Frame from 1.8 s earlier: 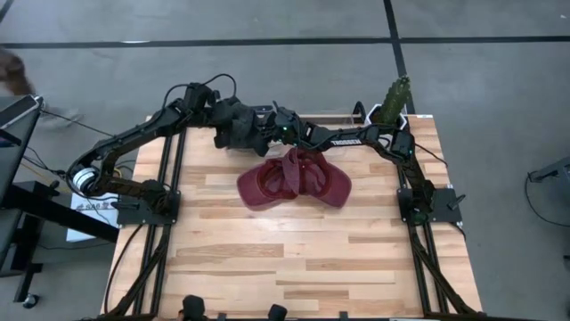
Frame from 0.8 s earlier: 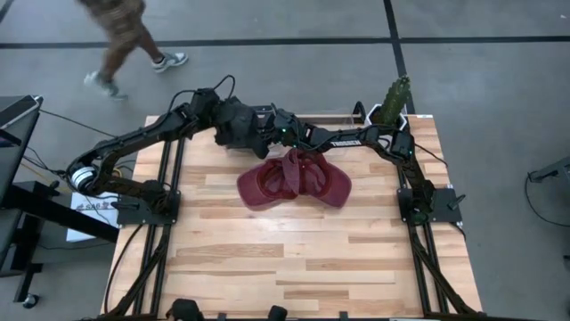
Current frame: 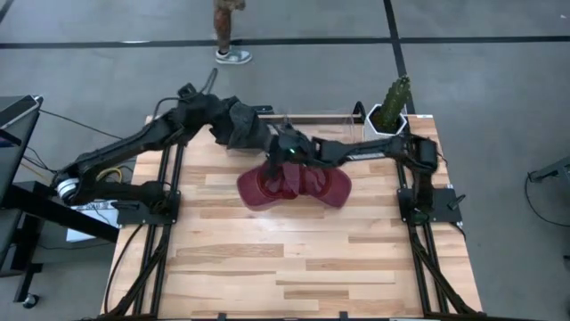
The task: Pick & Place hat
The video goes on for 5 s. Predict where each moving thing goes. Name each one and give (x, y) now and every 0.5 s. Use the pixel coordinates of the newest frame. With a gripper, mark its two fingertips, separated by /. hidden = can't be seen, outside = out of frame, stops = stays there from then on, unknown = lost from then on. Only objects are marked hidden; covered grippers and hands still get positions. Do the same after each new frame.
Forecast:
maroon baseball cap: (315, 175) (315, 175) (315, 175) (315, 175) (320, 173) (331, 167) (328, 175) (303, 201) (294, 223) (285, 212) (281, 208)
robot's left gripper: (214, 95)/(220, 104) (237, 158)/(236, 168) (243, 208)/(237, 217) (258, 212)/(253, 221) (264, 208)/(260, 218) (265, 208)/(260, 217) (265, 207)/(261, 216) (265, 208)/(261, 217) (265, 208)/(261, 218) (265, 208)/(261, 218) (248, 208)/(241, 219)
robot's right gripper: (258, 145)/(258, 145) (296, 173)/(296, 173) (306, 203)/(307, 202) (317, 204)/(321, 194) (320, 208)/(326, 196) (322, 210)/(322, 209) (333, 201)/(333, 200) (319, 229)/(319, 229) (314, 241)/(314, 240) (308, 228)/(308, 228) (308, 229)/(308, 229)

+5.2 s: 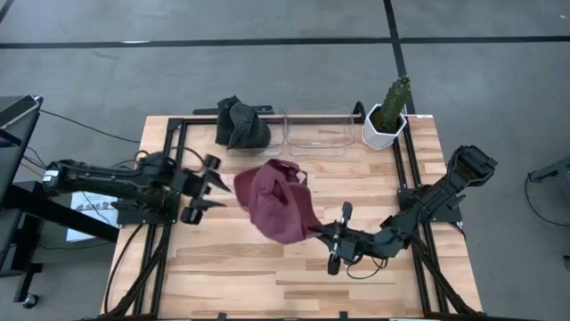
maroon baseball cap: (281, 208) (281, 210) (281, 213) (281, 215) (278, 210) (277, 204) (280, 201) (285, 198) (285, 202) (290, 229) (291, 240)
robot's left gripper: (232, 195)/(227, 207) (240, 148)/(243, 156) (264, 142)/(266, 146) (284, 170)/(284, 171) (251, 148)/(251, 148) (268, 135)/(268, 135) (295, 151)/(295, 151) (294, 161)/(294, 161) (258, 138)/(258, 138) (237, 141)/(237, 141) (240, 190)/(240, 190)
robot's right gripper: (308, 229)/(308, 229) (302, 223)/(302, 223) (304, 227)/(304, 227) (303, 226)/(303, 225) (305, 223)/(305, 223) (302, 219)/(303, 219) (309, 216)/(309, 216) (310, 217)/(310, 216) (310, 221)/(310, 221) (314, 259)/(314, 259) (314, 234)/(314, 234)

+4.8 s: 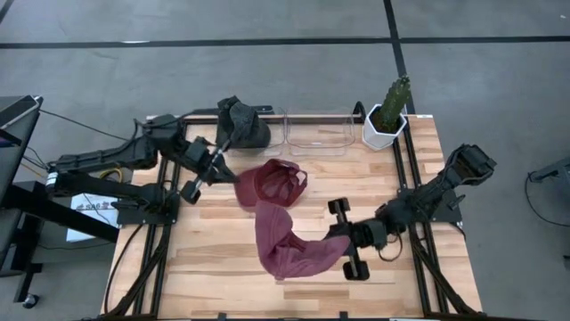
maroon baseball cap: (293, 245) (289, 232) (290, 220) (286, 200) (284, 190) (283, 186) (282, 183) (281, 179) (281, 185) (289, 181) (270, 188)
robot's left gripper: (240, 179)/(240, 179) (239, 185)/(236, 190) (260, 167)/(253, 174) (260, 167)/(253, 175) (266, 165)/(259, 172) (264, 174)/(257, 182) (259, 183)/(259, 183) (259, 180)/(259, 180) (258, 184)/(256, 185) (249, 165)/(241, 173) (201, 156)/(194, 166)
robot's right gripper: (321, 246)/(321, 246) (315, 230)/(315, 230) (315, 221)/(315, 220) (310, 201)/(310, 201) (305, 197)/(305, 196) (300, 185)/(300, 184) (297, 189)/(295, 183) (290, 201)/(284, 184) (289, 197)/(289, 196) (295, 193)/(295, 193) (291, 200)/(291, 199)

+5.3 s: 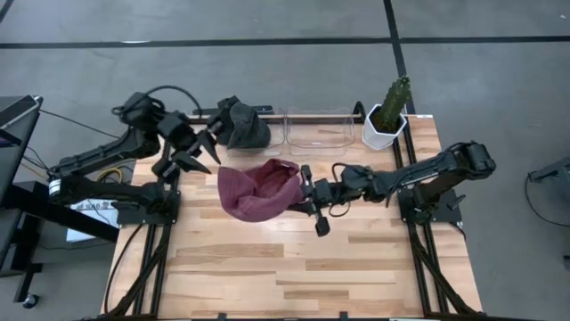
maroon baseball cap: (257, 194) (249, 188) (250, 177) (251, 165) (252, 169) (253, 172) (254, 173) (254, 171) (256, 171) (258, 172) (260, 176)
robot's left gripper: (217, 162)/(209, 171) (211, 180)/(202, 186) (246, 120)/(244, 128) (237, 138)/(235, 147) (236, 157)/(234, 166) (235, 161)/(234, 170) (236, 158)/(234, 167) (235, 163)/(233, 171) (234, 166)/(232, 174) (235, 172)/(233, 179) (241, 177)/(241, 179)
robot's right gripper: (283, 207)/(283, 207) (272, 208)/(272, 208) (267, 199)/(267, 199) (268, 184)/(268, 184) (272, 190)/(272, 190) (272, 189)/(272, 189) (273, 192)/(273, 192) (275, 189)/(275, 189) stops

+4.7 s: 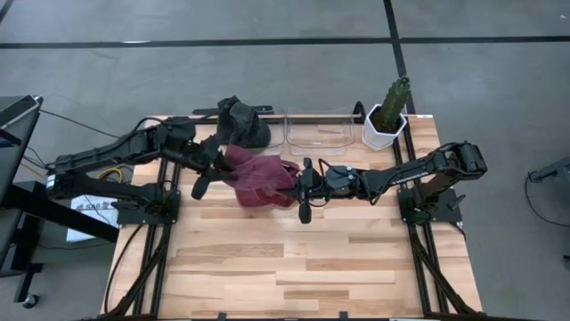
maroon baseball cap: (258, 172) (261, 179) (245, 197) (260, 190) (268, 168) (274, 146) (286, 131) (295, 115) (291, 109) (287, 103) (287, 102)
robot's left gripper: (238, 173)/(237, 178) (241, 180)/(241, 181) (242, 187)/(241, 189) (249, 181)/(249, 183) (273, 170)/(273, 172) (272, 127)/(272, 128) (290, 115)/(291, 117) (294, 87)/(295, 89) (288, 84)/(289, 86) (289, 84)/(289, 85) (289, 76)/(290, 77)
robot's right gripper: (278, 189)/(278, 189) (279, 191)/(280, 189) (283, 199)/(285, 188) (286, 209)/(289, 193) (295, 212)/(300, 195) (330, 202)/(340, 186) (352, 204)/(361, 189) (351, 211)/(359, 197) (322, 235)/(319, 217) (334, 228)/(326, 210) (343, 220)/(336, 204)

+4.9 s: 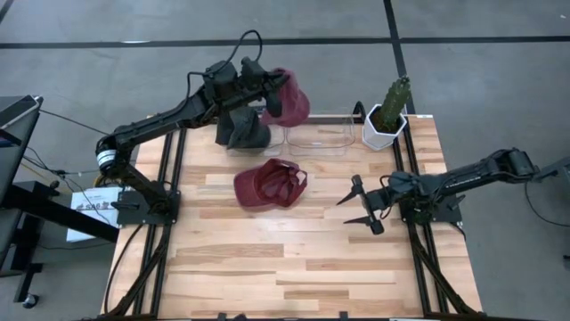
maroon baseball cap: (286, 100) (289, 110) (292, 120) (303, 125) (308, 127) stops
robot's left gripper: (287, 73)/(288, 75) (300, 91)/(301, 93) (301, 101)/(302, 102) (301, 103)/(303, 106) (298, 103)/(301, 108) (282, 133)/(283, 138) (252, 197)/(251, 203) (251, 207)/(250, 213) (254, 209)/(253, 215) (253, 200)/(252, 206) (252, 206)/(251, 212)

